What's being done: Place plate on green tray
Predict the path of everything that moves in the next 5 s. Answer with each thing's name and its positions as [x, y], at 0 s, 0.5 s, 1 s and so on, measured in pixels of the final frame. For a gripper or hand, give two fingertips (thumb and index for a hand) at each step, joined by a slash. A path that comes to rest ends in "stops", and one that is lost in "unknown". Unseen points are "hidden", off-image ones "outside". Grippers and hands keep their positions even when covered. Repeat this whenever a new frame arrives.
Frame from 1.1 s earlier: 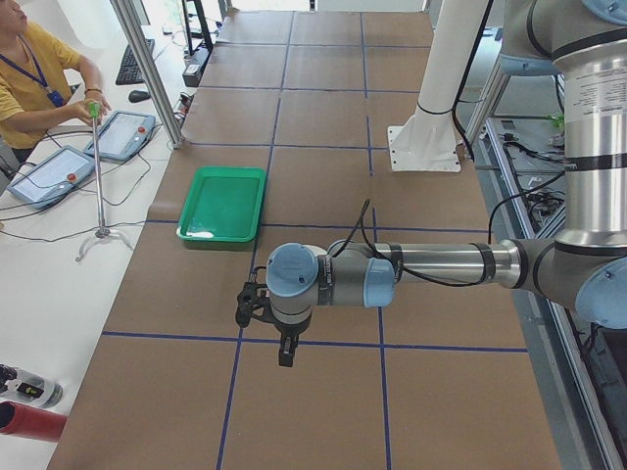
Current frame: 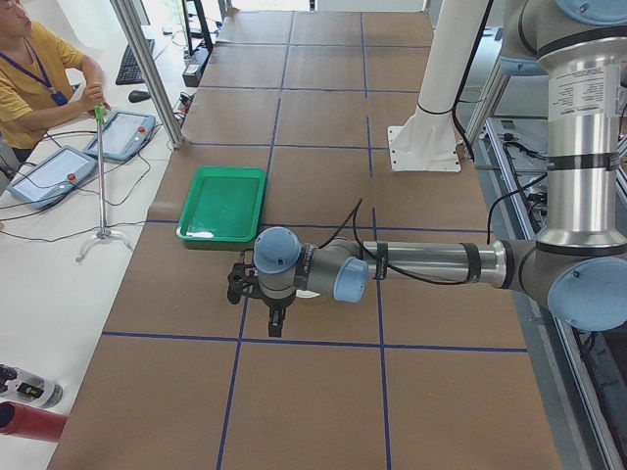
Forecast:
white plate with yellow utensil: [307, 271] [307, 271] [307, 271] [307, 271] [307, 271] [305, 267] [283, 243] [240, 217] [222, 204] [217, 198] [217, 201]
robot gripper: [274, 337]/[276, 331] [289, 324]/[290, 317] [302, 315]/[302, 306] [305, 313]/[305, 304] [307, 309]/[307, 302] [306, 301]/[306, 294] [285, 274]/[285, 268] [245, 245]/[246, 240] [226, 231]/[227, 226] [219, 224]/[220, 219] [234, 252]/[235, 246]
human hand on the left: [96, 101]/[107, 109] [58, 56]/[59, 51] [32, 25]/[25, 11] [34, 26]/[28, 13] [38, 31]/[35, 19] [42, 32]/[39, 22] [40, 25]/[33, 14] [39, 22]/[31, 13] [38, 22]/[31, 12] [38, 23]/[32, 11] [43, 42]/[37, 37]

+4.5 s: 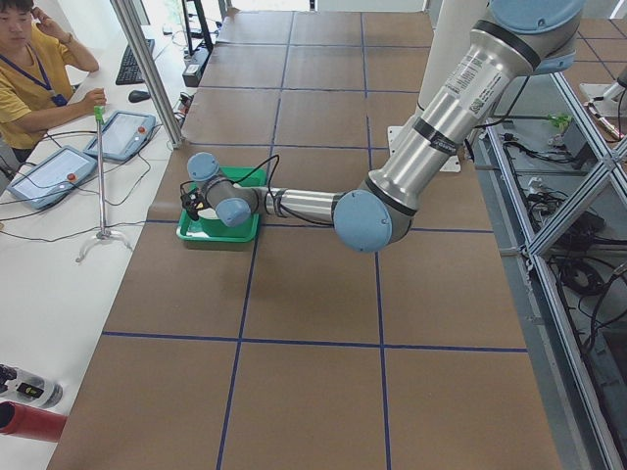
robot gripper: [218, 224]/[219, 218] [234, 253]/[235, 247] [249, 282]/[250, 275] [265, 310]/[266, 304] [274, 335]/[276, 328] [283, 359]/[286, 353] [282, 365]/[285, 359] [276, 361]/[279, 355] [270, 357]/[273, 351] stops
human hand on the left: [38, 23]/[32, 11] [43, 43]/[37, 38] [48, 62]/[41, 64] [52, 81]/[46, 91] [52, 89]/[46, 100] [51, 96]/[46, 106] stops

